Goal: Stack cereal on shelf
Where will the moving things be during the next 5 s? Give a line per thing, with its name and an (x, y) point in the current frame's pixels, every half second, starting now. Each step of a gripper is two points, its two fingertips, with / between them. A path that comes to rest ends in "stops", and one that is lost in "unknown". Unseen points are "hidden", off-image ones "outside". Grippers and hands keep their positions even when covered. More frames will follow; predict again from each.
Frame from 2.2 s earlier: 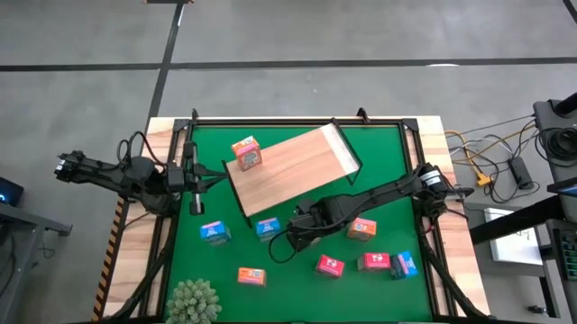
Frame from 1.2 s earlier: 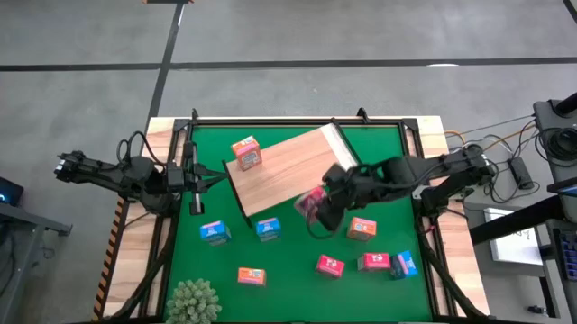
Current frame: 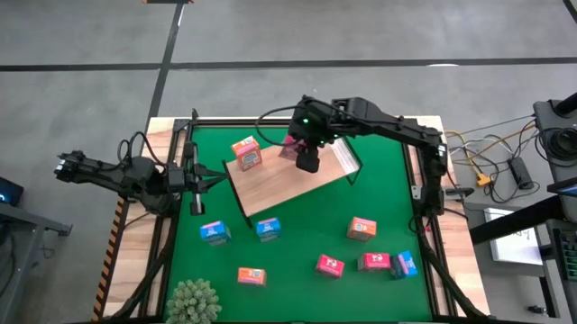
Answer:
robot's right gripper: (296, 151)/(298, 140) (292, 151)/(294, 140) (292, 149)/(296, 134) (288, 162)/(290, 150) (291, 168)/(291, 168) (296, 152)/(296, 152) (299, 146)/(299, 146) (314, 138)/(314, 138) (303, 127)/(303, 126) (299, 129)/(300, 129) (299, 129)/(299, 129)

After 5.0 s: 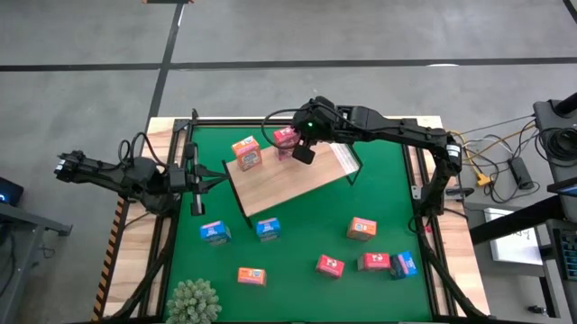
robot's right gripper: (299, 129)/(299, 129) (292, 149)/(292, 149) (289, 159)/(289, 159) (289, 155)/(289, 155) (288, 151)/(288, 151) (287, 152)/(288, 152) (290, 192)/(290, 192) (356, 230)/(356, 230) (359, 231)/(363, 221) (365, 233)/(368, 217) (358, 235)/(361, 220)

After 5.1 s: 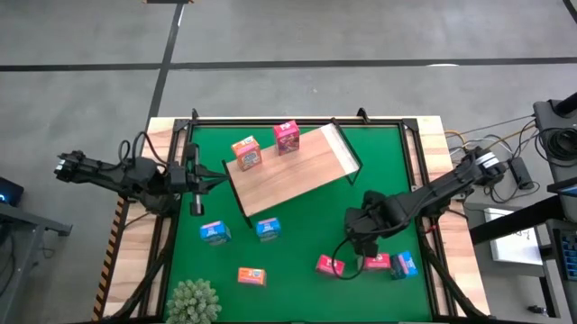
orange cereal box: hidden hidden (347, 222) (323, 200) (294, 176) (275, 174) (277, 171) (277, 169) (276, 167) (273, 166) (266, 167)
robot's right gripper: (359, 234)/(361, 221) (358, 230)/(359, 223) (356, 224)/(358, 217) (339, 193)/(341, 185) (304, 176)/(305, 167) (284, 174)/(283, 165) (283, 174)/(283, 158) (292, 176)/(293, 163) (292, 166)/(292, 166) (289, 156)/(289, 156) (278, 157)/(278, 157)

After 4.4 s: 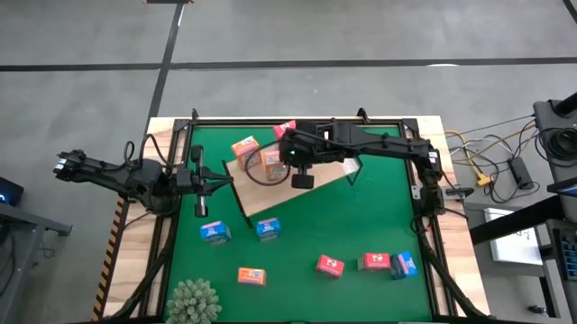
orange cereal box: (275, 166) (267, 167) (260, 167) (258, 168) (258, 169) (257, 169) stops
robot's right gripper: (292, 156)/(292, 156) (280, 155)/(280, 155) (272, 157)/(272, 157) (271, 159)/(271, 159) (278, 165)/(278, 165) (270, 160)/(270, 160) (267, 160)/(267, 160) (281, 167)/(281, 167) (264, 189)/(264, 189) (257, 177)/(257, 177) (257, 177)/(257, 177)

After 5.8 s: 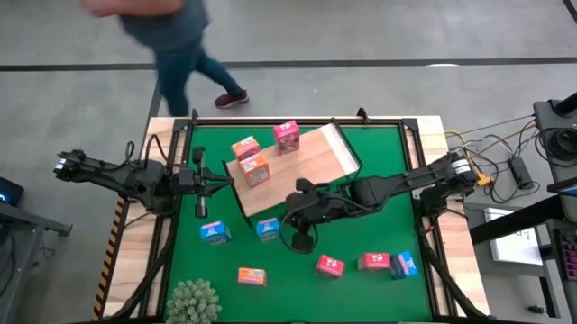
pink cereal box: (330, 266) (330, 266) (330, 266) hidden hidden hidden hidden hidden hidden (314, 240) (306, 201)
robot's right gripper: (279, 220)/(279, 220) (324, 243)/(324, 243) (335, 263)/(335, 263) (329, 277)/(334, 263) (326, 278)/(333, 261) (326, 271)/(332, 254) (326, 271)/(332, 255) (326, 270)/(330, 260) (324, 271)/(328, 261) (314, 239)/(318, 228) (301, 177)/(302, 166)

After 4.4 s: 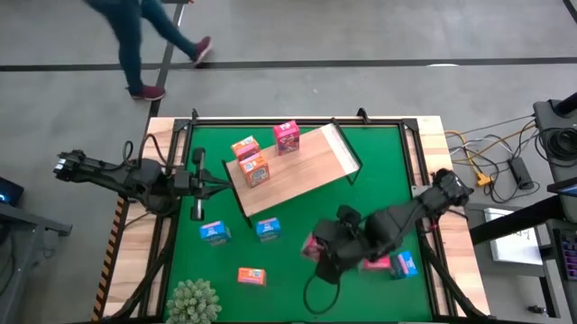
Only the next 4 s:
pink cereal box: (316, 248) (307, 209) (299, 170) (298, 162) (298, 162) (298, 162) (298, 162) (299, 160) (299, 156)
robot's left gripper: (232, 184)/(232, 184) (230, 182)/(230, 182) (229, 181)/(229, 181) (229, 181)/(229, 181) (227, 180)/(227, 180) (217, 177)/(217, 177) stops
robot's right gripper: (319, 248)/(323, 238) (301, 186)/(303, 175) (302, 163)/(301, 153) (299, 163)/(299, 151) (298, 159)/(299, 144) (304, 177)/(304, 167) (308, 178)/(308, 177) (307, 164)/(307, 164) (306, 169)/(306, 169)

